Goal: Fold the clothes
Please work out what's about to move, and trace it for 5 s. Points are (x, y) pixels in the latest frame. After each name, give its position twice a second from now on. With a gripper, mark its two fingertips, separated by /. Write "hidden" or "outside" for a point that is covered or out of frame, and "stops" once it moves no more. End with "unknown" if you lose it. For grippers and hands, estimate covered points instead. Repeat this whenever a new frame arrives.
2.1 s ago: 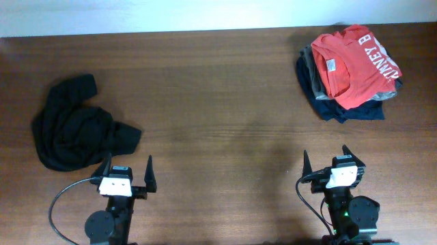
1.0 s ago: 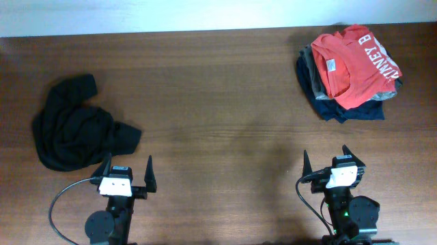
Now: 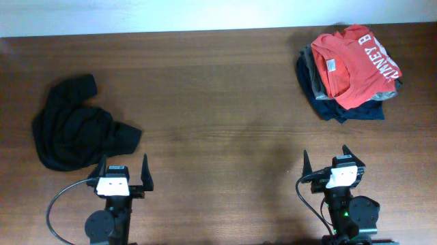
black polo shirt: (78, 127) (78, 127) (78, 127) (78, 127) (78, 127) (78, 127) (78, 127) (78, 127) (78, 127) (81, 118) (88, 96)
robot's left gripper: (106, 156)/(144, 155) (102, 157)/(140, 155) (102, 157)/(140, 155) (95, 147)/(133, 142) (100, 109)/(137, 108) (107, 80)/(142, 80) (112, 82)/(139, 83) (99, 114)/(119, 108) (97, 114)/(118, 111) (90, 119)/(111, 118) (98, 129)/(99, 129)
robot's right gripper: (306, 151)/(342, 147) (306, 151)/(342, 147) (306, 151)/(342, 146) (309, 146)/(346, 142) (311, 141)/(351, 135) (302, 106)/(339, 98) (271, 87)/(294, 83) (259, 103)/(281, 99) (246, 114)/(272, 106) stops

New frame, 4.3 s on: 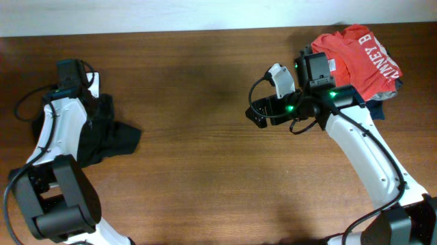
black polo shirt: (78, 127) (85, 105) (93, 83) (115, 64) (147, 52) (166, 39) (176, 42) (167, 73) (166, 68) (169, 69) (184, 68)
robot's left gripper: (87, 115)/(110, 113) (91, 130)/(111, 129) (90, 91)/(90, 91) outside outside outside outside outside outside outside outside
robot's right gripper: (247, 114)/(272, 106) (247, 116)/(273, 108) (249, 116)/(271, 109) (241, 99)/(260, 91) (230, 94)/(247, 84) (212, 99)/(230, 85) (209, 92)/(227, 71) (199, 99)/(212, 77) (197, 96)/(197, 96) (258, 65)/(258, 65) (294, 73)/(295, 72)

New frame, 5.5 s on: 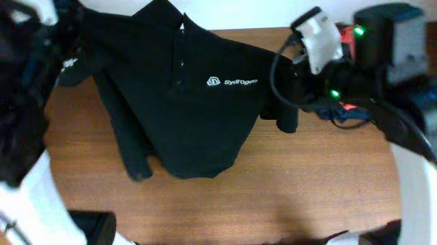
black polo shirt: (181, 87) (184, 95) (186, 101) stops
robot's left gripper: outside outside outside/(148, 2) (137, 48)/(172, 52) (199, 92)/(223, 105) (215, 127)/(235, 143) (219, 140)/(240, 155) (217, 158)/(237, 168) (224, 159)/(224, 159) stops
robot's right gripper: (283, 69)/(283, 69) (251, 43)/(251, 43) (253, 32)/(285, 23) (249, 53)/(280, 45) (276, 32)/(307, 28) (276, 37)/(306, 34) (272, 39)/(300, 37) (270, 39)/(297, 36) (263, 37)/(289, 34) (252, 55)/(274, 55) (237, 74)/(257, 74)

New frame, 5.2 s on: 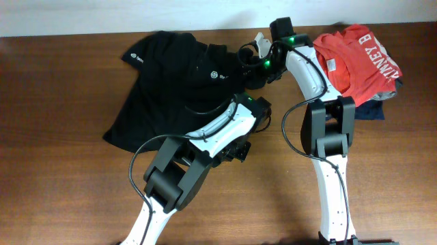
black polo shirt: (186, 102) (187, 97) (196, 74) (232, 69) (236, 119) (212, 152) (206, 140) (205, 133) (205, 138) (206, 146) (206, 147)
robot's left gripper: (222, 159)/(222, 159) (220, 148)/(220, 148) (151, 78)/(151, 78) (80, 47)/(80, 47) (36, 72)/(36, 72) (51, 116)/(51, 116) (101, 89)/(101, 89) (111, 74)/(111, 74) (109, 87)/(109, 87) (116, 107)/(116, 107) (107, 114)/(125, 112)
robot's right gripper: (238, 75)/(257, 76) (263, 76)/(263, 76) (291, 40)/(291, 40) (355, 21)/(356, 21) (398, 91)/(399, 91) (349, 111)/(349, 111) (300, 82)/(300, 82) (272, 73)/(273, 73) (276, 91)/(276, 91) (277, 103)/(279, 103) (273, 113)/(288, 113)

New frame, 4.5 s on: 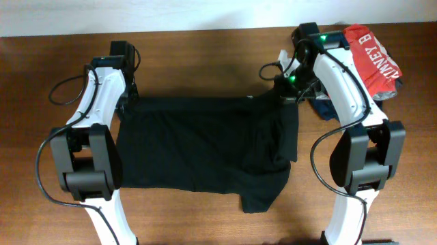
robot's left gripper: (117, 107)/(117, 107) (106, 115)/(125, 113) (80, 99)/(118, 92) (78, 116)/(119, 105) (98, 147)/(135, 137) (112, 178)/(146, 168) (120, 190)/(151, 178) (121, 191)/(152, 178) (136, 183)/(142, 180) (138, 185)/(138, 185) (132, 174)/(132, 174)
robot's right gripper: (277, 104)/(279, 104) (273, 113)/(288, 113) (282, 99)/(298, 98) (299, 118)/(318, 117) (265, 165)/(283, 163) (256, 201)/(274, 199) (247, 197)/(267, 195) (250, 208)/(271, 205) (255, 211)/(267, 209) (269, 205)/(269, 205) (281, 199)/(281, 199)

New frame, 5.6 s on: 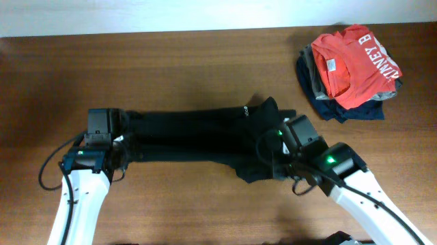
black polo shirt: (213, 137) (216, 135) (216, 135) (216, 135) (216, 135) (216, 134) (211, 134) (187, 132) (178, 131) (186, 132) (194, 133)
robot's left gripper: (127, 149)/(127, 149) (131, 133)/(131, 133) (118, 142)/(147, 130) (100, 127)/(132, 117) (102, 140)/(132, 132) (110, 130)/(138, 124) (137, 124)/(139, 123) (110, 126)/(112, 125) (98, 108)/(100, 107) (148, 103)/(150, 103) (161, 111)/(168, 112)
robot's right gripper: (279, 162)/(279, 162) (266, 134)/(266, 134) (262, 126)/(288, 125) (260, 114)/(293, 111) (259, 116)/(291, 112) (259, 119)/(292, 114) stops

